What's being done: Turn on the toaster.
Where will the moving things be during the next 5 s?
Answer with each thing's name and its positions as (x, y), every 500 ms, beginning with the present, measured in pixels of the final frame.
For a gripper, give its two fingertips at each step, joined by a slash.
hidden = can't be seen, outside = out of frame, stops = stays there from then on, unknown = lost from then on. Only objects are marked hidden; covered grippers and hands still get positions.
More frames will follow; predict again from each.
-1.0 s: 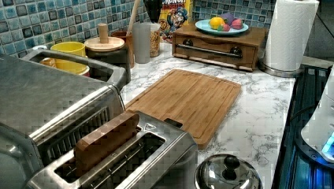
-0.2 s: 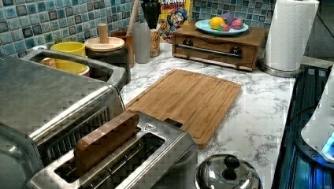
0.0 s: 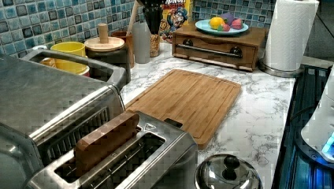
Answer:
brown toy bread slice: (107, 143) (107, 143) (107, 143) (107, 143) (107, 143) (107, 143) (107, 144) (107, 148) (107, 161) (107, 165) (107, 165)
black robot gripper: (153, 34)/(156, 33) (150, 50)/(154, 50) (156, 65)/(159, 64) (180, 82)/(184, 81) (182, 95)/(186, 94) (180, 105)/(183, 104) (177, 116)/(180, 115) (173, 129)/(177, 128) (168, 144)/(172, 143) (166, 149)/(170, 148) (167, 149)/(170, 148)

